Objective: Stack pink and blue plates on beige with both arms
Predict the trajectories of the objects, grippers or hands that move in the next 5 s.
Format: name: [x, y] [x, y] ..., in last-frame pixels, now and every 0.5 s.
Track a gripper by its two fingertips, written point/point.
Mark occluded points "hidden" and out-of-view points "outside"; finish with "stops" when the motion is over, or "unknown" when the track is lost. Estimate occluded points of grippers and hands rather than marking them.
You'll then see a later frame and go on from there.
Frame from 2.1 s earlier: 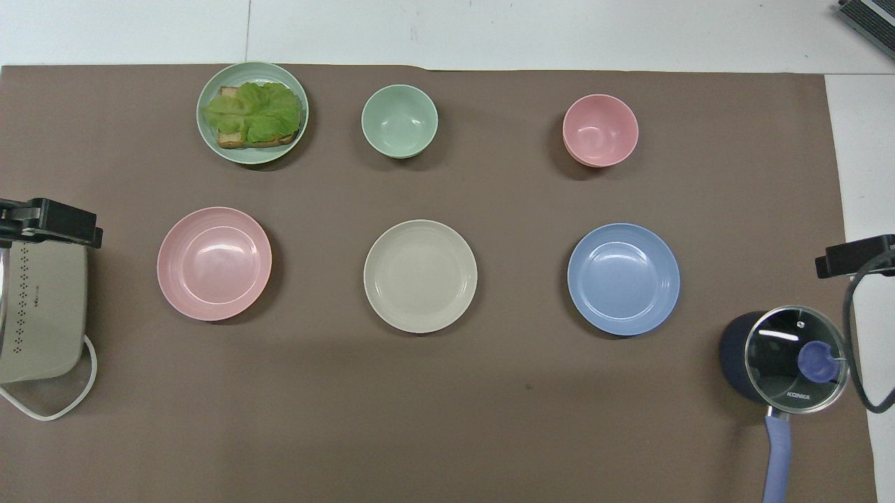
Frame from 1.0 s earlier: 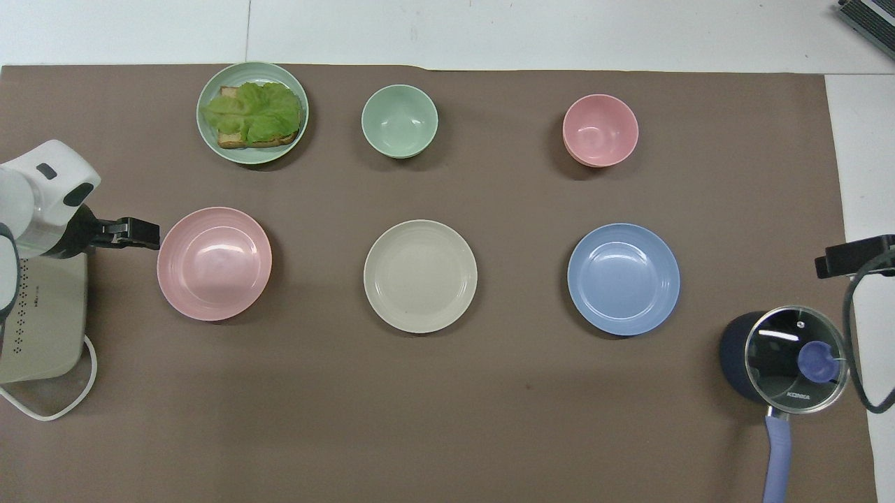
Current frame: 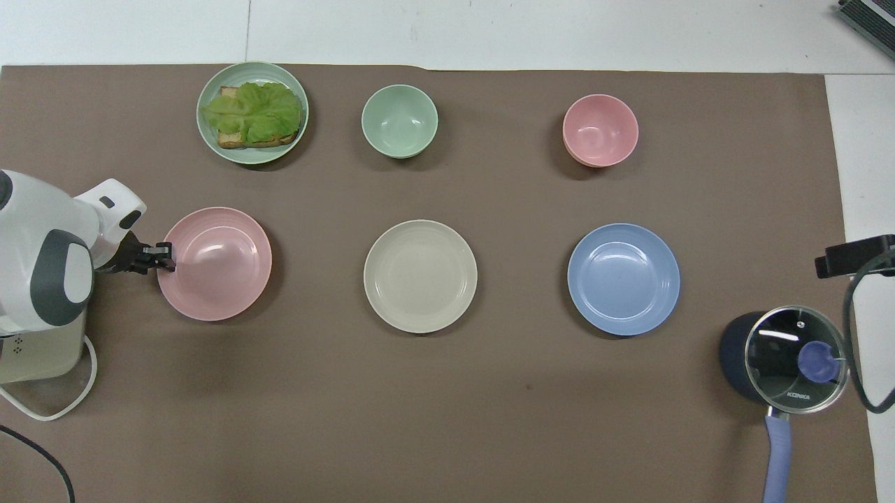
pink plate: [214, 263] [213, 270] [232, 255] [384, 245] [429, 261] [414, 273] stops
robot's left gripper: [163, 268]/[148, 270] [149, 274]/[146, 275] [185, 261]/[183, 262] [325, 260]/[323, 261] [375, 284]/[372, 285] [361, 285]/[355, 287] [373, 274]/[332, 288] [237, 227]/[175, 236] [114, 207]/[39, 211] [86, 213]/[2, 216] [87, 213]/[3, 216]
robot's right gripper: outside/[823, 267] outside/[823, 267] outside/[823, 267] outside/[823, 267] outside/[823, 267] outside/[823, 267] outside/[823, 267] outside/[823, 268] outside/[821, 267] [839, 254]/[767, 258] [752, 261]/[695, 267]

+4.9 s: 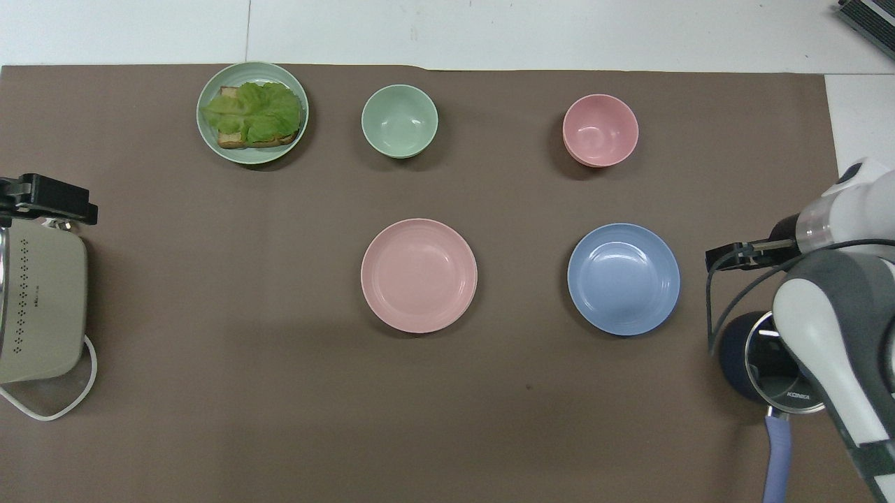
blue plate: [624, 278] [624, 278] [624, 278] [624, 278] [624, 282] [631, 285] [647, 277] [621, 285] [540, 284] [467, 274] [433, 271]
robot's right gripper: [766, 260]/[707, 265] [725, 275]/[675, 284] [702, 291]/[657, 298] [692, 293]/[655, 300] [674, 293]/[667, 294] [679, 281]/[677, 281] [707, 267]/[704, 267] [708, 277]/[705, 277] [577, 288]/[575, 288] [501, 289]/[499, 288] [482, 284]/[479, 284]

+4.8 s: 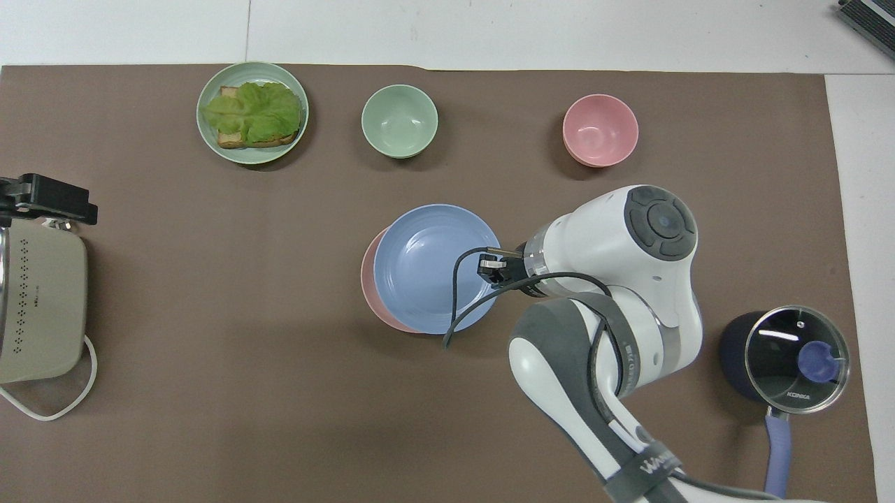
blue plate: [438, 270] [425, 272] [416, 274] stops
robot's right gripper: [497, 285]/[494, 285] [468, 290]/[465, 290] [475, 289]/[464, 286] [495, 284]/[457, 275] [583, 230]/[530, 226] [667, 233]/[607, 230] [752, 254]/[687, 250] [828, 257]/[760, 251] outside/[822, 257] [890, 255]/[807, 256] outside/[821, 262]

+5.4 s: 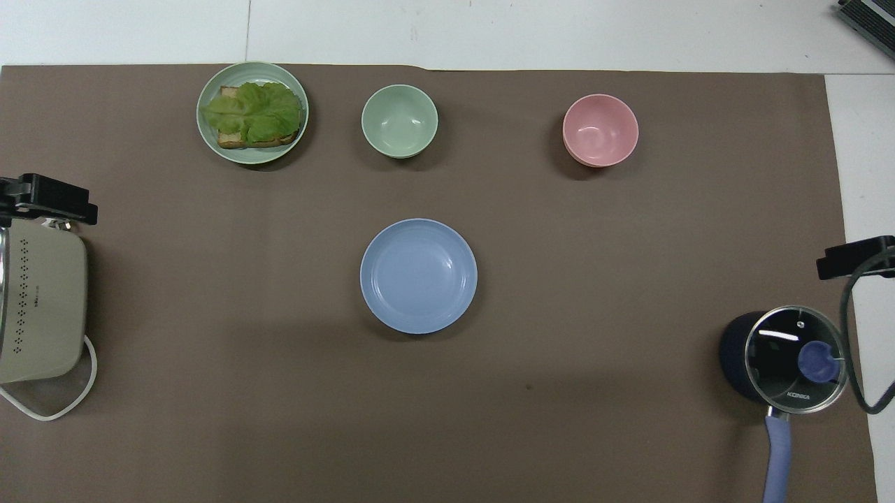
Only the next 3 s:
robot's right gripper: outside/[824, 269] outside/[812, 258] [893, 261]/[810, 265] stops

